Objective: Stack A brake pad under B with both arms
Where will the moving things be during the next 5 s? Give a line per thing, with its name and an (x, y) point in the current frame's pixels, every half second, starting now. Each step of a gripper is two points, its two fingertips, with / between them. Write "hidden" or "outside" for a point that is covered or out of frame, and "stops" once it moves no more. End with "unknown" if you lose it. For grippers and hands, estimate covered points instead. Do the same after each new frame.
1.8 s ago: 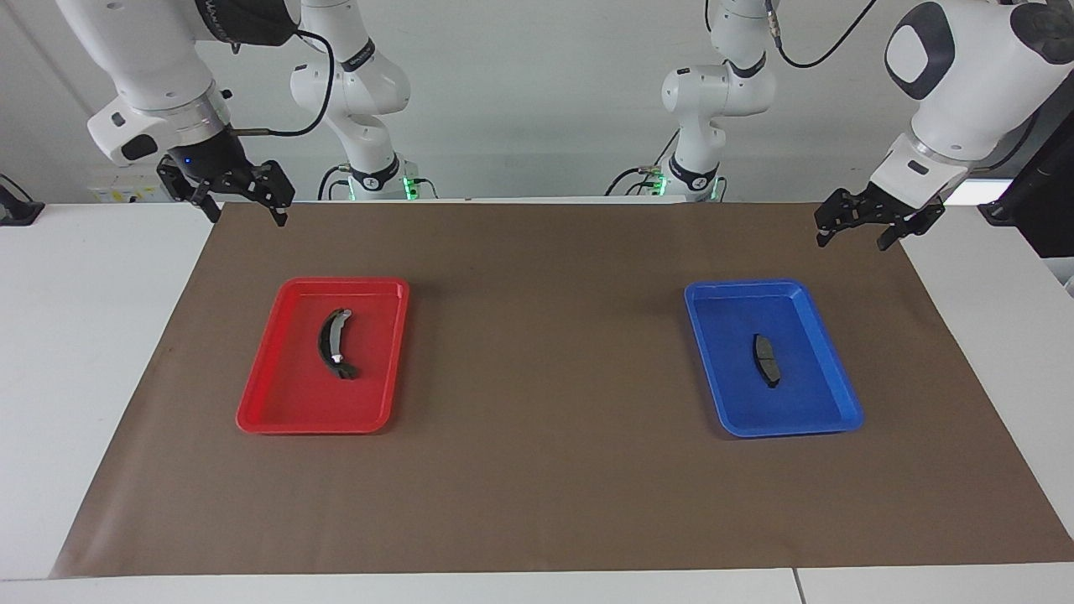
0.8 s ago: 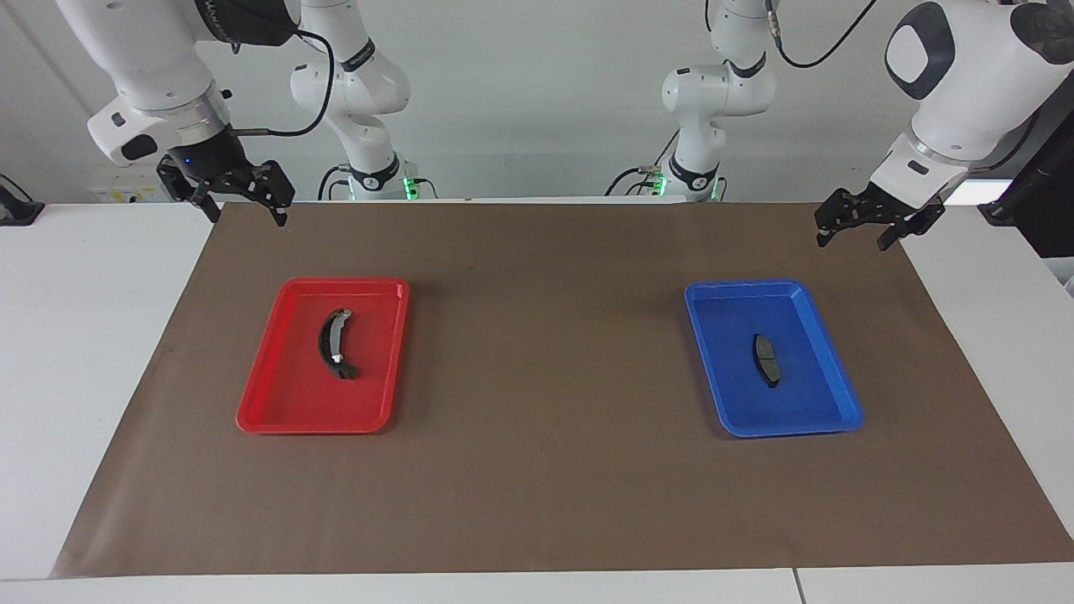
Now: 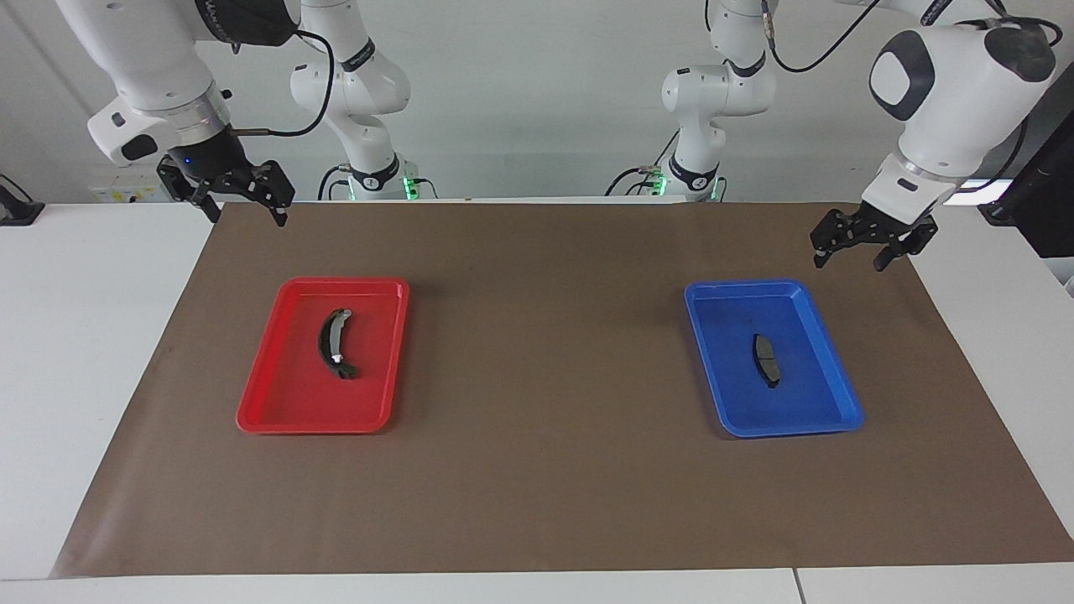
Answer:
small dark brake pad: (767, 359) (767, 359) (767, 359) (767, 359) (759, 355) (694, 343) (606, 338) (559, 342) stops
curved black and grey brake shoe: (336, 342) (336, 342) (336, 342) (336, 342) (336, 342) (336, 342) (336, 342) (336, 342) (349, 336) (444, 326) (525, 329)
robot's left gripper: (825, 262)/(881, 264) (797, 321)/(849, 323) (774, 360)/(821, 361) (758, 357)/(786, 359) (763, 354)/(781, 355) (685, 342)/(704, 343) (576, 334)/(594, 333) (545, 340)/(566, 340) (551, 336)/(596, 334) (661, 316)/(710, 314) (759, 283)/(811, 283)
robot's right gripper: (216, 217)/(278, 221) (216, 217)/(278, 222) (214, 217)/(276, 222) (245, 251)/(302, 254) (290, 322)/(339, 317) (303, 347)/(349, 340) (307, 351)/(351, 343) (321, 350)/(341, 346) (332, 339)/(354, 337) (432, 324)/(454, 322) (521, 328)/(542, 328)

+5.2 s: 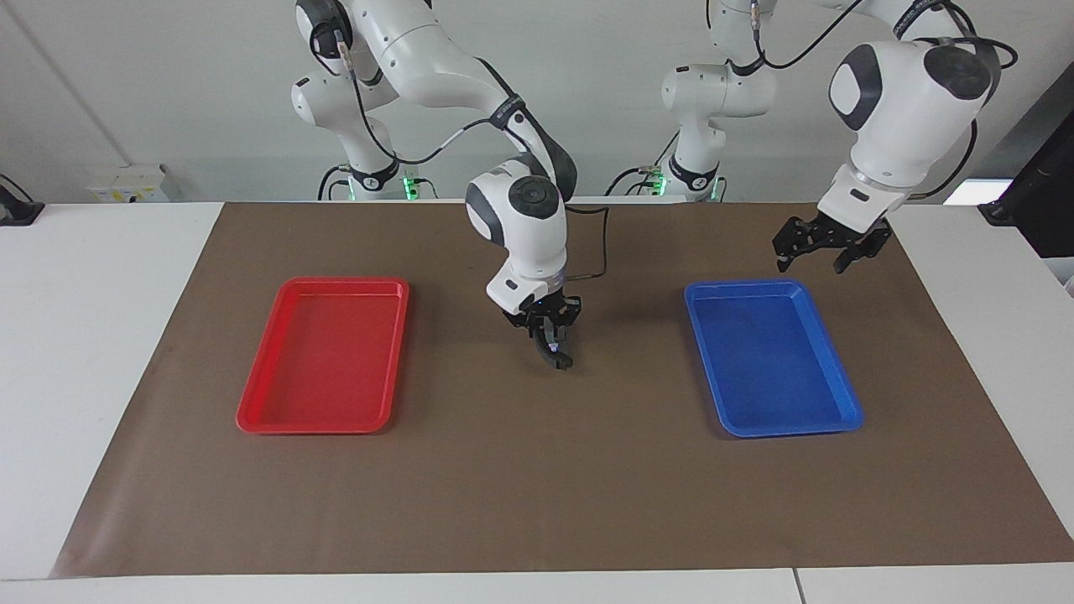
robot's left gripper: (788, 266)/(841, 266) (817, 243)/(871, 243) (822, 242)/(875, 241) (834, 239)/(888, 241) stops
robot's right gripper: (532, 336)/(553, 335) (531, 342)/(551, 342) (531, 344)/(551, 344) (534, 344)/(554, 343) (536, 345)/(556, 344) (536, 345)/(557, 344) (523, 343)/(566, 339) (444, 343)/(493, 345) (315, 313)/(365, 324) (233, 254)/(289, 262) (226, 208)/(284, 216)

